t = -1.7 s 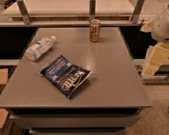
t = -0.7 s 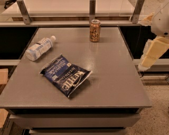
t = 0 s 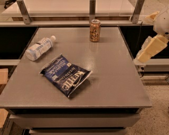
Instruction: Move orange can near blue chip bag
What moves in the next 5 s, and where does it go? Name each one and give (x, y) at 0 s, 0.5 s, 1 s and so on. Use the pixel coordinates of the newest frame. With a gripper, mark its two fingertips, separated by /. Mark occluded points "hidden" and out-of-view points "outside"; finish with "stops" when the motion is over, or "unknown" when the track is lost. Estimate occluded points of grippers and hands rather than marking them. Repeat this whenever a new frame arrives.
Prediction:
robot gripper: (137, 62)/(144, 20) (132, 56)/(142, 17) (127, 50)/(139, 14) (122, 44)/(135, 12) (117, 40)/(129, 12) (111, 42)/(122, 15) (108, 43)/(118, 16) (106, 42)/(117, 16) (105, 39)/(117, 15) (103, 38)/(117, 14) (100, 36)/(115, 14)

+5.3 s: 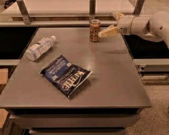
robot gripper: (100, 35)/(114, 14) (99, 34)/(113, 14) (98, 33)/(111, 14) (97, 33)/(109, 15) (95, 33)/(106, 16) (93, 33)/(103, 17) (91, 33)/(100, 18) (89, 30)/(95, 21) (88, 28)/(93, 22) (88, 28)/(92, 22) (87, 28)/(92, 22)

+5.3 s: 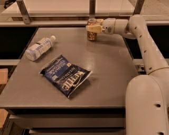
orange soda can: (92, 30) (93, 29) (95, 28) (95, 30) (95, 30) (95, 30) (95, 32) (95, 35) (95, 40) (96, 44) (96, 49)
robot gripper: (87, 28)/(91, 22) (88, 27)/(92, 21) (89, 27)/(94, 20) (89, 28)/(94, 21) (88, 29)/(94, 22) (88, 29)/(95, 21) (88, 30)/(95, 22) (88, 33)/(95, 25) (88, 38)/(96, 30) (88, 42)/(97, 35) (88, 46)/(97, 39)

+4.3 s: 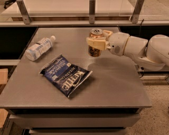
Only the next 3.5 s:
orange soda can: (96, 43) (96, 47) (96, 52) (96, 54) (96, 55) stops
robot gripper: (88, 41)/(96, 33) (88, 45)/(97, 38) (88, 49)/(97, 42) (88, 51)/(98, 44) (88, 52)/(98, 45) (88, 52)/(98, 45) (87, 52)/(98, 45) (85, 54)/(101, 45)

